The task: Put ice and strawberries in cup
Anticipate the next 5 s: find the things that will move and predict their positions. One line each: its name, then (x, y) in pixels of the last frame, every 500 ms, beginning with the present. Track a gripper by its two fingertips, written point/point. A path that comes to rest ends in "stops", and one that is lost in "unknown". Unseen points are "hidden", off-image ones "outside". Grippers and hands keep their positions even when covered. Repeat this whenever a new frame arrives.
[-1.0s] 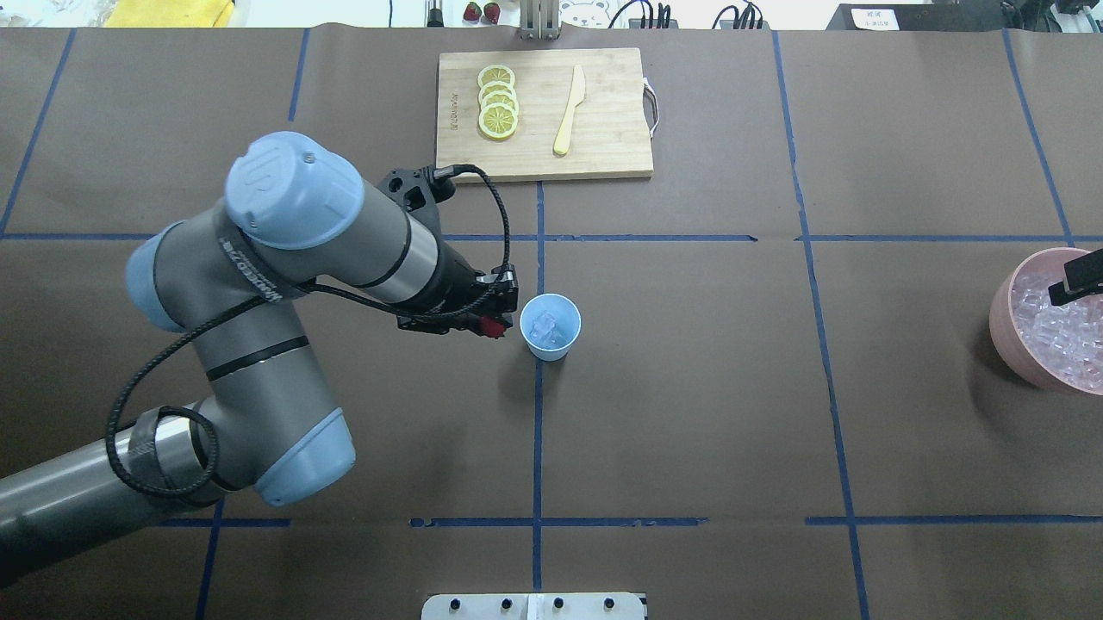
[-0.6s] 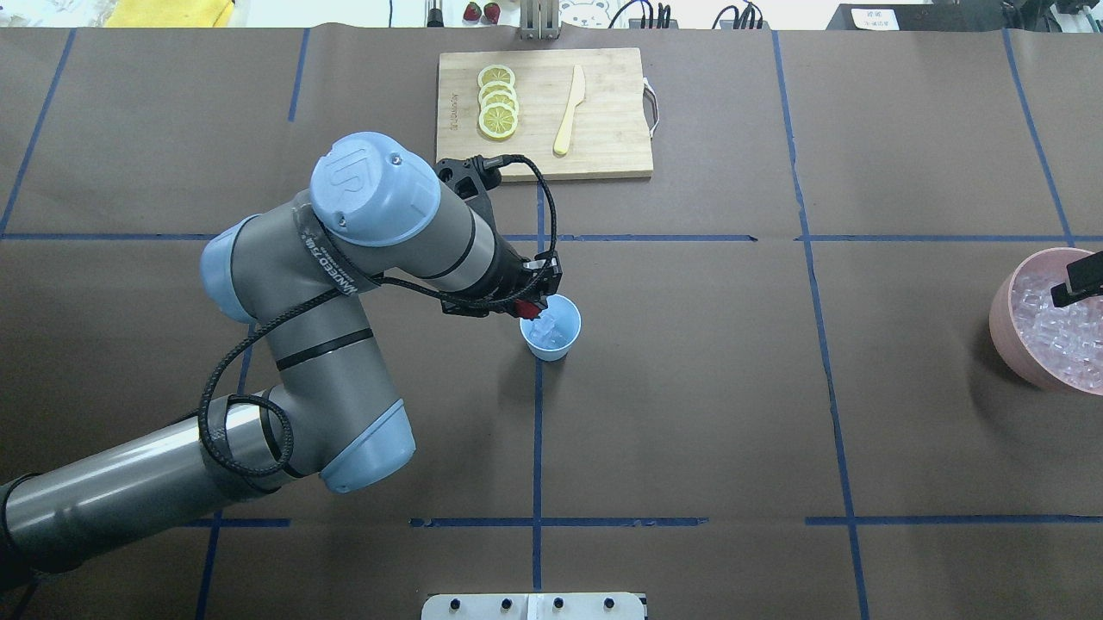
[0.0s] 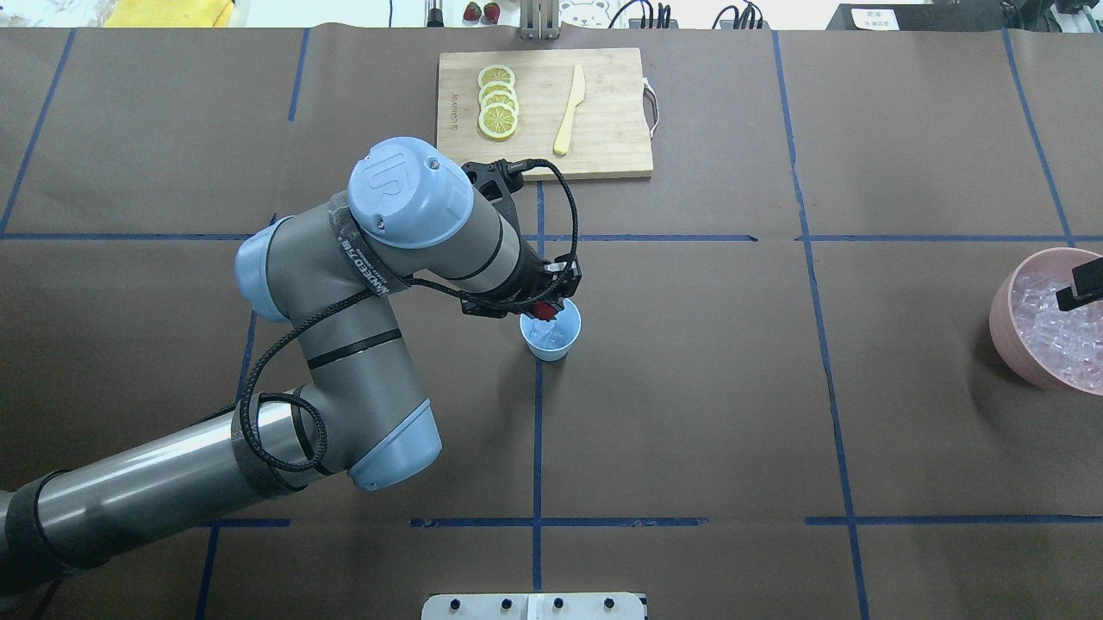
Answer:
red strawberry: (545, 310) (550, 318) (556, 326) stops
robot's left gripper: (535, 312)/(558, 306) (527, 313)/(567, 303) (518, 315)/(568, 303) (405, 319)/(455, 317) (139, 262)/(187, 280) outside outside outside outside outside outside
robot's right gripper: (1060, 303)/outside (1061, 303)/outside (1064, 304)/outside outside outside outside outside outside outside outside outside

